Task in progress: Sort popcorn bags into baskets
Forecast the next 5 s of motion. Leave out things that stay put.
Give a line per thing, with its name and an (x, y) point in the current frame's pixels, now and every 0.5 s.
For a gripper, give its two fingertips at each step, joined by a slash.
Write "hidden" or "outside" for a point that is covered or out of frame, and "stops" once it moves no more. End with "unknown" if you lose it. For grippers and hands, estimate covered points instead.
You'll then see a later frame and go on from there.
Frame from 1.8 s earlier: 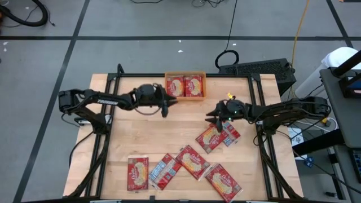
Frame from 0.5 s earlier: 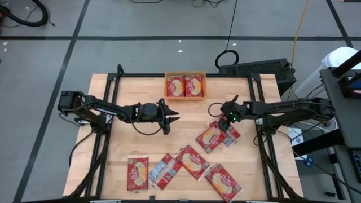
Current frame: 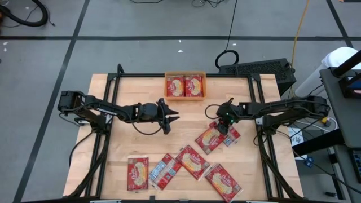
red popcorn bag: (211, 139) (209, 138) (206, 133) (204, 130) (203, 126) (196, 119) (187, 112) (185, 112) (186, 109) (190, 100) (189, 93)
robot's left gripper: (179, 113)/(180, 117) (179, 112)/(180, 116) (186, 116)/(188, 122) (197, 122)/(199, 129) (198, 120)/(198, 120) (188, 109)/(188, 109) (179, 111)/(179, 111) (180, 112)/(180, 112) (173, 100)/(174, 103) (168, 99)/(171, 102) (178, 98)/(180, 103)
robot's right gripper: (216, 126)/(218, 121) (212, 122)/(212, 122) (207, 116)/(207, 116) (203, 114)/(203, 114) (203, 112)/(203, 112) (203, 106)/(204, 102) (186, 113)/(187, 106) (186, 114)/(186, 110) (191, 109)/(191, 109) (197, 101)/(197, 101) (200, 91)/(200, 91)

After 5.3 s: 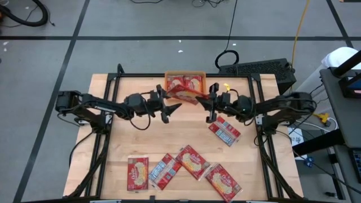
red popcorn bag: (187, 94) (182, 95) (174, 97) (169, 103) (170, 103) (177, 91) (184, 78) (192, 78) (193, 82) (193, 84) (193, 85)
robot's left gripper: (180, 94)/(182, 104) (181, 99)/(181, 100) (169, 98)/(169, 99) (166, 105)/(166, 106) (166, 107)/(166, 108) (163, 103)/(164, 107) (162, 105)/(164, 110) (166, 108)/(167, 114) stops
robot's right gripper: (196, 96)/(196, 95) (191, 97)/(191, 96) (192, 102)/(195, 97) (180, 107)/(181, 100) (178, 105)/(178, 103) (181, 100)/(181, 99) (190, 78)/(190, 78) (198, 77)/(198, 77) (199, 81)/(199, 81) (201, 78)/(203, 77) (193, 90)/(195, 86)

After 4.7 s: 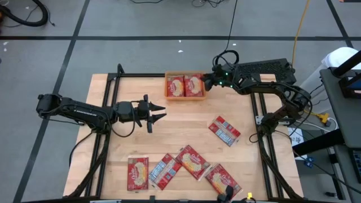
red popcorn bag: (165, 171) (165, 171) (165, 170) (166, 168) (166, 162) (165, 151) (164, 140) (169, 135) (174, 130) (177, 123) (179, 115)
robot's left gripper: (166, 108)/(167, 114) (164, 117)/(165, 122) (158, 140)/(157, 150) (167, 154)/(165, 165) (168, 133)/(169, 143) (156, 134)/(158, 143) (151, 144)/(154, 154) (154, 142)/(157, 151) (164, 131)/(164, 132) (164, 107)/(164, 107) (167, 106)/(167, 106)
robot's right gripper: (200, 78)/(202, 76) (188, 102)/(189, 97) (186, 116)/(186, 110) (185, 119)/(185, 113) (186, 118)/(186, 113) (189, 117)/(189, 112) (188, 116)/(189, 111) (188, 116)/(188, 110) (185, 120)/(186, 114) (187, 122)/(188, 115) (189, 115)/(190, 106)

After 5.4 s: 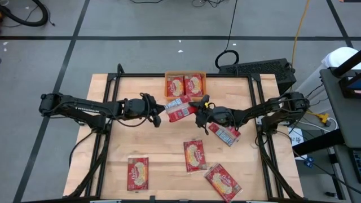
red popcorn bag: (180, 108) (180, 106) (183, 103) (185, 106) (184, 113) (180, 110) (177, 106) (174, 99) (175, 96) (180, 99) (182, 101)
robot's left gripper: (167, 107)/(167, 107) (160, 95)/(166, 102) (155, 95)/(161, 104) (170, 93)/(174, 105) (187, 110)/(187, 121) (186, 111)/(186, 114) (174, 105)/(175, 105) (170, 92)/(170, 92) (170, 93)/(171, 93) (178, 96)/(178, 97) (169, 95)/(170, 101)
robot's right gripper: (188, 107)/(189, 104) (189, 106)/(189, 105) (192, 106)/(192, 106) (194, 107)/(194, 107) (193, 116)/(193, 116) (193, 117)/(193, 116) (192, 110)/(193, 106) (186, 105)/(188, 100) (187, 103)/(188, 95) (188, 100)/(188, 98) (188, 98)/(188, 98)

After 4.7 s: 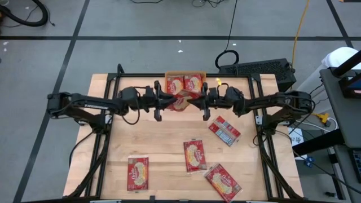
red popcorn bag: (182, 100) (182, 102) (183, 104) (184, 105) (182, 98) (179, 91) (177, 84) stops
robot's left gripper: (177, 96)/(177, 99) (170, 98)/(172, 105) (179, 106)/(180, 112) (179, 104)/(180, 105) (171, 83)/(171, 84) (172, 80)/(172, 81) (173, 83)/(173, 83) (170, 79)/(171, 80) (167, 78)/(170, 79) (167, 79)/(171, 81) (162, 85)/(165, 87)
robot's right gripper: (187, 98)/(187, 98) (188, 101)/(188, 101) (189, 108)/(189, 108) (188, 105)/(188, 104) (189, 100)/(190, 97) (189, 101)/(190, 98) stops

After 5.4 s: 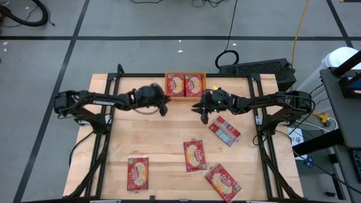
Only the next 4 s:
red popcorn bag: (195, 156) (195, 156) (195, 156) (194, 153) (193, 148) (191, 132) (190, 121) (190, 117) (192, 108)
robot's left gripper: (170, 97)/(171, 99) (178, 125)/(179, 128) (186, 134)/(186, 144) (190, 138)/(190, 145) (189, 137)/(189, 137) (188, 122)/(188, 122) (188, 118)/(188, 118) (187, 116)/(187, 116) (180, 101)/(181, 107)
robot's right gripper: (191, 109)/(192, 107) (195, 131)/(196, 127) (201, 145)/(203, 140) (203, 144)/(204, 138) (201, 142)/(202, 135) (197, 124)/(199, 118) (193, 118)/(195, 109) (191, 118)/(192, 115) (195, 111)/(195, 110)

